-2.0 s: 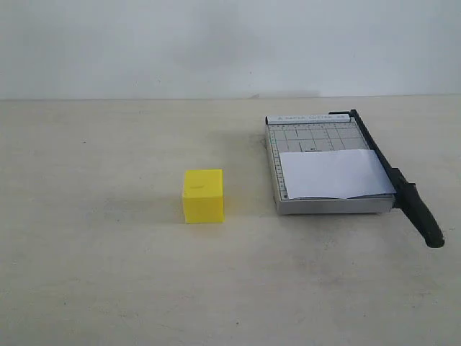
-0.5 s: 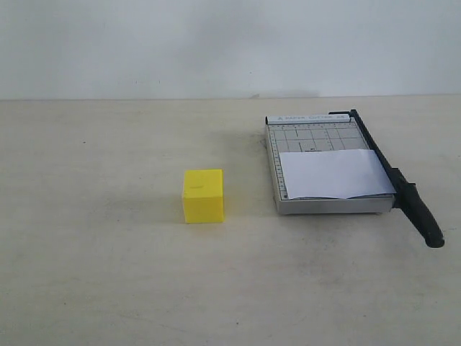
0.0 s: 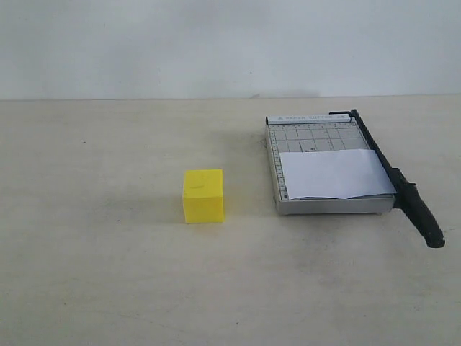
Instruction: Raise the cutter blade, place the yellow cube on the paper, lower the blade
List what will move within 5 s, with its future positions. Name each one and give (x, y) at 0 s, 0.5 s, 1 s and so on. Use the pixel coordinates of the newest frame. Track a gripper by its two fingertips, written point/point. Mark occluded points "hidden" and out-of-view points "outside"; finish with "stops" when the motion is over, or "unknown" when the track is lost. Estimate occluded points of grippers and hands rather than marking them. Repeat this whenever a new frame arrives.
black cutter blade arm: (401, 186) (401, 186) (401, 186) (401, 186) (401, 186) (401, 186) (401, 186) (403, 180) (410, 148) (412, 136) (412, 135)
right gripper: outside outside (420, 177)/(460, 175) (403, 186)/(453, 184) (399, 204)/(448, 201) (400, 221)/(443, 219) (406, 230)/(434, 226) (409, 222)/(436, 219) (425, 169)/(453, 174) (444, 101)/(460, 105) outside

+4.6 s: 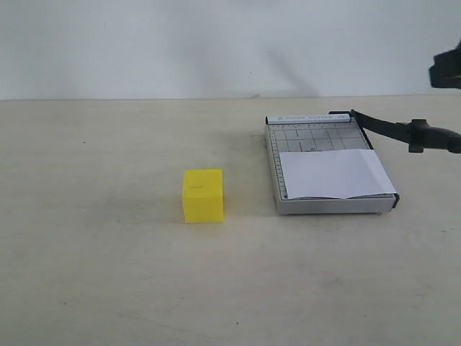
left gripper: outside outside outside outside outside outside (58, 42)/(53, 27) (227, 121)/(227, 114) (302, 149)/(301, 144) (334, 161)/(332, 157) (324, 169)/(321, 165)

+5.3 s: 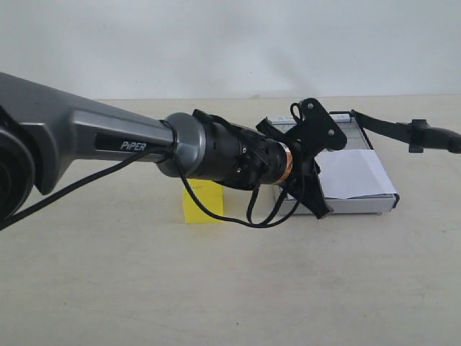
white paper sheet: (336, 174) (339, 175) (344, 173) (347, 172) (347, 172) (346, 172) (349, 172) (360, 172) stops
left gripper: (320, 171)/(317, 167) (325, 173)/(322, 170) (332, 170)/(329, 167) (335, 169)/(332, 165) (320, 141)/(317, 138) (317, 142)/(314, 139) (322, 162)/(319, 159) (333, 170)/(330, 167) (334, 135)/(331, 131) (291, 141)/(261, 123) (239, 167)/(183, 145)

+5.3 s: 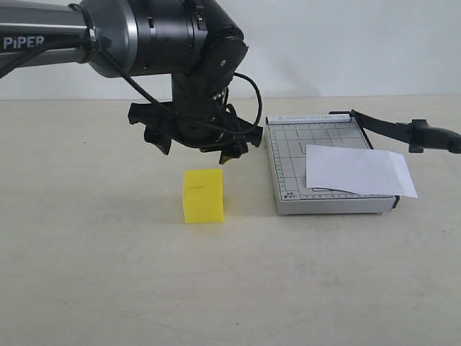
yellow cube: (203, 196) (203, 196) (203, 196) (203, 196) (203, 196) (203, 196) (202, 192) (228, 172) (292, 149) (333, 145) (336, 151)
left gripper: (222, 163)/(166, 154) (231, 174)/(166, 161) (239, 179)/(173, 164) (241, 184)/(177, 169) (234, 192)/(171, 178) (230, 195)/(170, 186) (226, 192)/(174, 184) (249, 174)/(207, 159) (315, 155)/(273, 135) (356, 148)/(313, 130) (359, 154)/(316, 137)

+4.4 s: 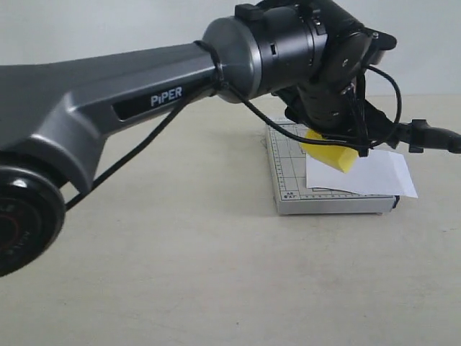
yellow cube: (332, 143) (335, 150) (338, 156) (338, 158) (335, 157) (335, 158) (335, 159) (335, 159) (335, 159) (338, 157) (344, 155)
left gripper: (356, 147)/(312, 128) (358, 152)/(316, 136) (361, 158)/(319, 143) (360, 159)/(319, 145) (358, 158)/(317, 143) (357, 159)/(317, 144) (357, 159)/(317, 145) (357, 159)/(317, 145) (357, 159)/(317, 145) (361, 147)/(316, 130) (368, 126)/(314, 106)

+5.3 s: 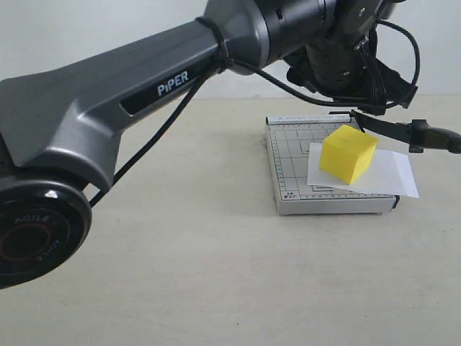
left gripper: (372, 114)/(313, 91) (394, 123)/(333, 98) (429, 105)/(361, 82) outside outside outside outside outside outside outside outside

